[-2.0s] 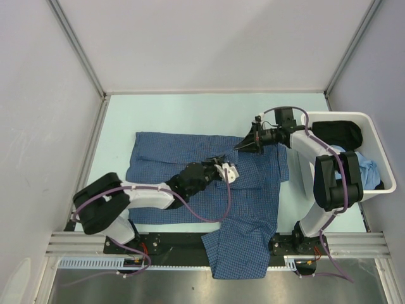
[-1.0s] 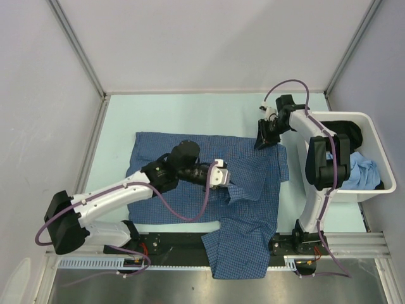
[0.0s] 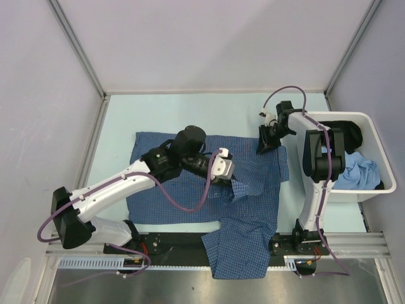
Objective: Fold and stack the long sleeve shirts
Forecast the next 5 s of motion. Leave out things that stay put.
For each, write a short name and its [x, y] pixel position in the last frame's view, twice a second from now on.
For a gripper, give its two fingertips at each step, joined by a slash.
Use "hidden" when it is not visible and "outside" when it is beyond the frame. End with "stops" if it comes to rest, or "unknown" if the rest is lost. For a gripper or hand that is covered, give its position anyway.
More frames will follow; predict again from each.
blue checked long sleeve shirt: [211, 193] [211, 193] [211, 191] [211, 192] [211, 193] [211, 193] [211, 193] [211, 193] [211, 193] [207, 179] [207, 179]
robot's left gripper: [241, 187]/[241, 187] [241, 177]/[241, 177] [204, 142]/[204, 142] [174, 144]/[174, 144] [157, 153]/[163, 152] [140, 126]/[150, 134] [139, 134]/[147, 141] [140, 128]/[148, 136] [145, 137]/[145, 137] [136, 119]/[141, 123] [142, 117]/[151, 122]
robot's right gripper: [257, 153]/[260, 153] [256, 150]/[259, 150] [257, 152]/[260, 151] [261, 157]/[263, 157] [261, 141]/[265, 139] [259, 142]/[265, 138] [259, 144]/[264, 139] [260, 139]/[265, 133] [260, 141]/[260, 141] [252, 125]/[257, 120] [246, 126]/[251, 122]

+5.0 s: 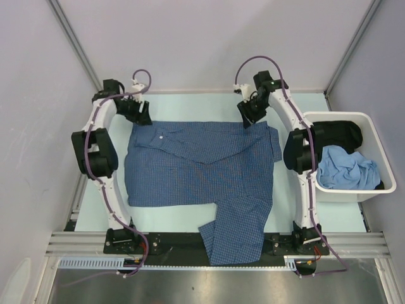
blue checked long sleeve shirt: [207, 179] [207, 179] [207, 179] [207, 179] [207, 179] [207, 179] [208, 175] [210, 165] [212, 158] stops
robot's left gripper: [144, 119]/[153, 124] [162, 138]/[167, 141] [161, 136]/[168, 140] [143, 181]/[146, 191] [137, 198]/[139, 211] [134, 205]/[134, 205] [134, 187]/[134, 187] [135, 153]/[135, 153] [137, 138]/[137, 138] [141, 134]/[141, 134] [142, 133]/[142, 133]
robot's right gripper: [245, 128]/[251, 124] [254, 144]/[254, 144] [255, 146]/[261, 143] [262, 194]/[265, 186] [264, 202]/[265, 198] [265, 200]/[265, 200] [264, 184]/[264, 184] [261, 149]/[261, 149] [257, 134]/[257, 134] [260, 135]/[260, 135] [260, 138]/[260, 138]

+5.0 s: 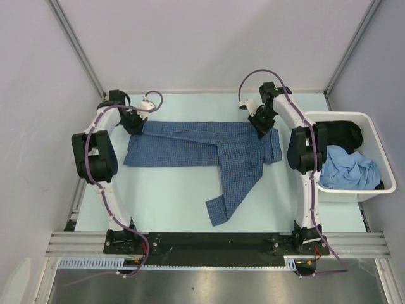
robot's left gripper: [142, 133]/[142, 133] [138, 130]/[143, 135] [186, 183]/[185, 197] [164, 169]/[169, 181] [125, 159]/[135, 167] [117, 147]/[128, 150] [122, 158]/[132, 159] [126, 160]/[132, 161] [128, 163]/[128, 163] [125, 164]/[128, 164] [168, 170]/[171, 185]
robot's right gripper: [260, 138]/[260, 138] [259, 139]/[264, 136] [258, 154]/[261, 151] [269, 160]/[273, 158] [270, 158]/[275, 156] [271, 145]/[278, 145] [264, 157]/[270, 158] [265, 160]/[267, 160] [272, 164]/[272, 164] [270, 169]/[273, 169] [268, 165]/[273, 163]

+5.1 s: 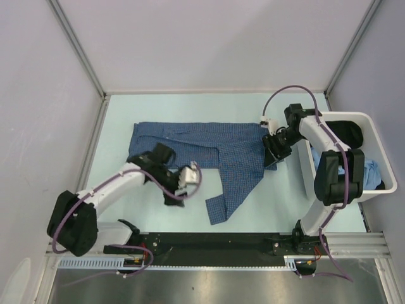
blue checked long sleeve shirt: [213, 157] [213, 157] [213, 157] [210, 153] [208, 149] [207, 149] [207, 147] [210, 140] [211, 136] [208, 139] [206, 144]
robot's left gripper: [185, 187]/[184, 205] [216, 211]/[207, 227] [222, 216]/[222, 216] [236, 161]/[236, 161] [233, 150]/[233, 150] [234, 150]/[234, 150] [215, 146]/[223, 132] [168, 115]/[186, 118] [148, 121]/[170, 127] [139, 126]/[161, 128] [131, 131]/[152, 130]
robot's right gripper: [265, 166]/[271, 163] [266, 165]/[273, 162] [270, 156]/[278, 153] [273, 132]/[280, 129] [239, 164]/[252, 152] [238, 154]/[239, 153] [250, 134]/[250, 134] [262, 87]/[262, 87] [253, 61]/[253, 61] [240, 65]/[240, 65] [216, 109]/[216, 109]

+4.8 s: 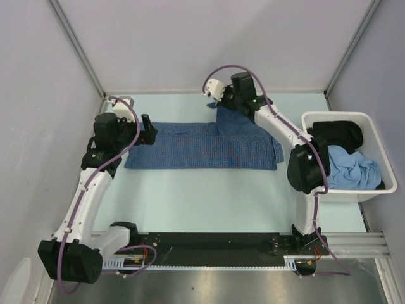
robot's left gripper: [134, 129]/[156, 130] [135, 137]/[153, 133] [146, 138]/[160, 130] [132, 141]/[146, 130] [126, 143]/[141, 133] [124, 146]/[139, 135] [122, 149]/[138, 141] [123, 149]/[135, 148] [134, 157]/[143, 166] [143, 163]/[145, 171] [149, 182]/[149, 182]
robot's right gripper: [225, 99]/[225, 99] [202, 113]/[202, 113] [184, 121]/[184, 121] [172, 128]/[172, 128] [163, 131]/[163, 131] [159, 136]/[159, 136] [153, 141]/[157, 140] [190, 138]/[198, 133] [247, 162]/[254, 158] [252, 163]/[257, 159] [246, 141]/[250, 137]

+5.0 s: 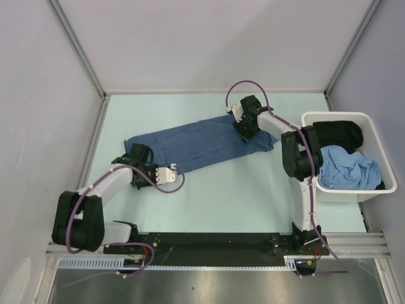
blue checked long sleeve shirt: [200, 146] [199, 152] [199, 151] [198, 150] [200, 148] [202, 149] [203, 154] [217, 158] [222, 160] stops
robot's left gripper: [149, 183]/[149, 183] [175, 194]/[174, 207] [157, 161]/[164, 173] [147, 163]/[156, 171] [147, 159]/[154, 163] [150, 168]/[152, 169] [152, 179]/[154, 181] [153, 182]/[161, 192] [161, 164]/[167, 184] [179, 183]/[173, 204] [186, 208]/[177, 221]
robot's right gripper: [246, 141]/[250, 137] [249, 136]/[257, 132] [258, 142]/[267, 142] [260, 129]/[260, 129] [259, 127]/[268, 127] [230, 162]/[239, 164] [217, 174]/[217, 174] [245, 173]/[245, 173] [255, 170]/[268, 165] [244, 199]/[245, 178] [248, 225]/[242, 212]

